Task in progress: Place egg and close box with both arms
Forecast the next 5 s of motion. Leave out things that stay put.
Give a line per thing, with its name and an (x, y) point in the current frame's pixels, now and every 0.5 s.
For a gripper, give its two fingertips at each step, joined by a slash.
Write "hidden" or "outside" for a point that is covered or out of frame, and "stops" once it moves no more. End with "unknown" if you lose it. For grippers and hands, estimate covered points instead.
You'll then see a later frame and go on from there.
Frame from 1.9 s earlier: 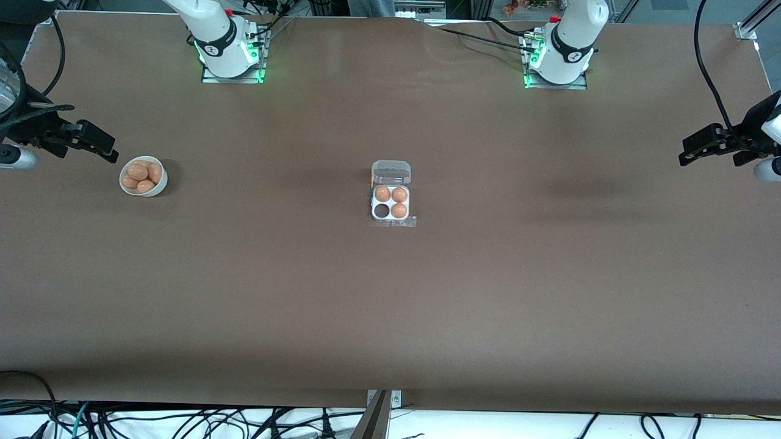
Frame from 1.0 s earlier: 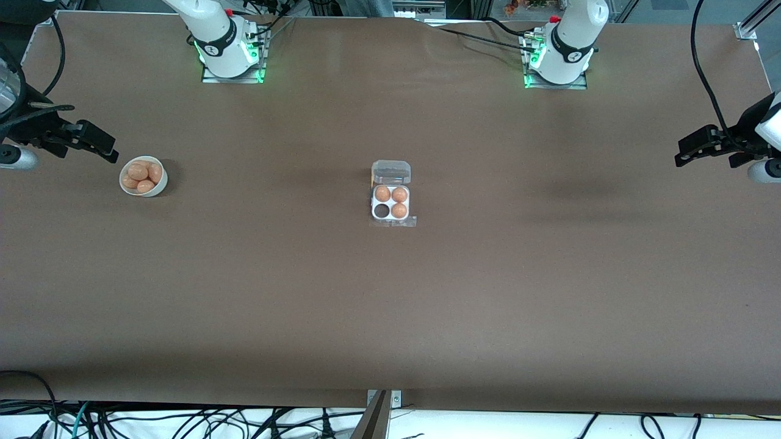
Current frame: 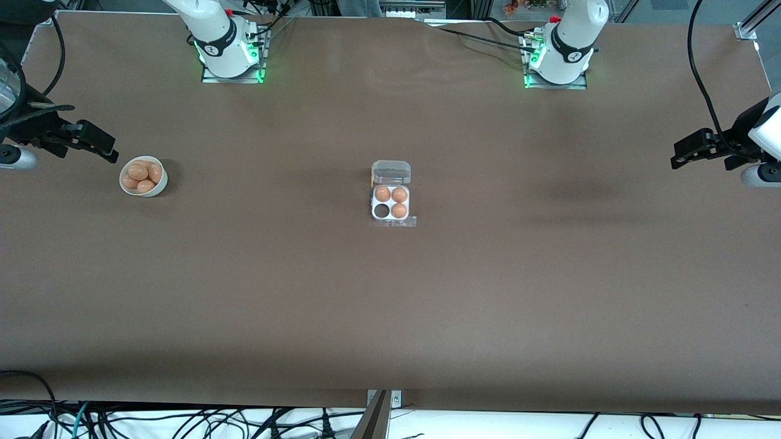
robot's right gripper: (67, 154)/(114, 159) (67, 154)/(114, 159) (68, 154)/(115, 159) (82, 163)/(124, 169) (103, 184)/(141, 190) (105, 179)/(140, 181) (112, 175)/(146, 176) (118, 174)/(151, 176) (124, 175)/(152, 176) (131, 175)/(148, 176) (128, 176)/(145, 177)

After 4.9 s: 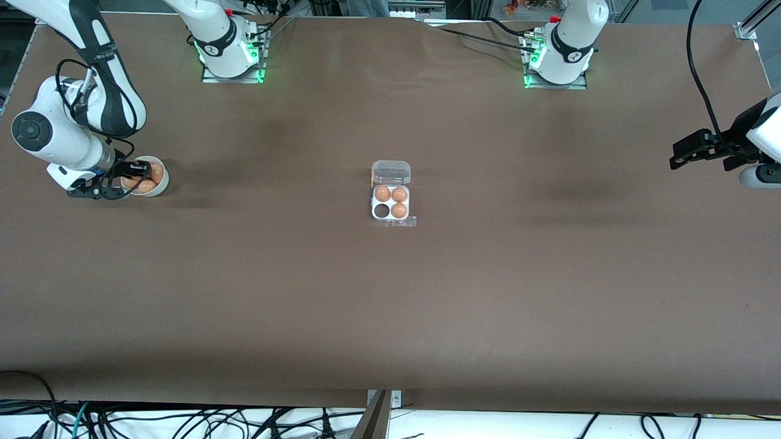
brown egg: (138, 171) (133, 170) (174, 177) (221, 187) (292, 199) (345, 206) (375, 209) (383, 210) stops
robot's right gripper: (130, 176)/(147, 176) (123, 175)/(140, 176) (141, 177)/(159, 179) (211, 191)/(229, 195) (287, 200)/(302, 207) (338, 208)/(352, 217) (369, 207)/(383, 216) (376, 204)/(389, 213) (377, 204)/(390, 213) (377, 202)/(391, 211) (371, 200)/(397, 217)

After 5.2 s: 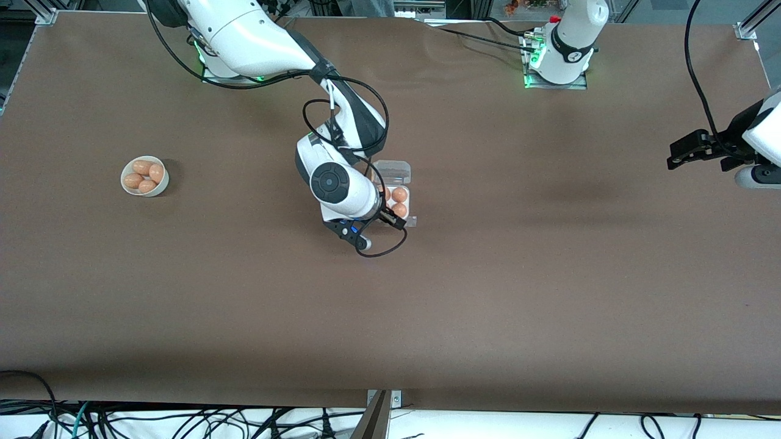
robot's left gripper: (671, 164)/(721, 165) (619, 154)/(664, 157) (521, 143)/(553, 147) (452, 128)/(462, 129) (421, 136)/(425, 136) (405, 138)/(409, 138) (396, 145)/(400, 145) (394, 166)/(398, 165) (406, 204)/(420, 203) (473, 225)/(514, 219) (581, 243)/(627, 236)
robot's right gripper: (370, 204)/(397, 222) (345, 221)/(371, 241) (295, 234)/(326, 249) (195, 221)/(233, 227) (127, 184)/(169, 189) (73, 146)/(121, 152) (50, 141)/(100, 148) (52, 142)/(102, 148) (55, 143)/(104, 150) stops

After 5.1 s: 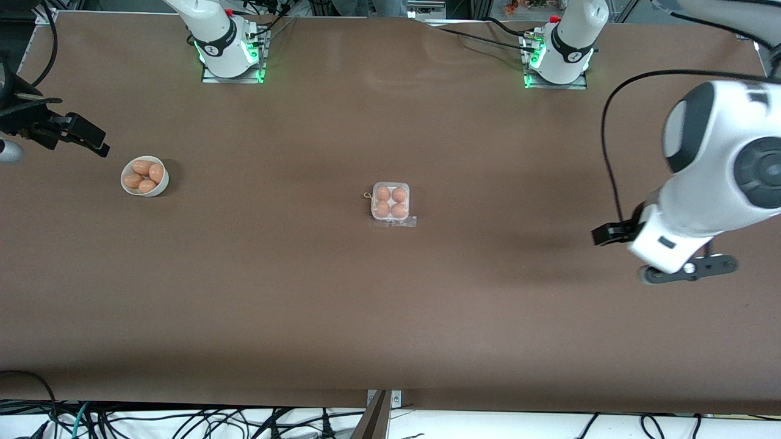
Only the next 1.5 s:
robot's left gripper: (602, 241)/(650, 233) (669, 222)/(723, 218) (667, 198)/(716, 194) (667, 190)/(716, 187)

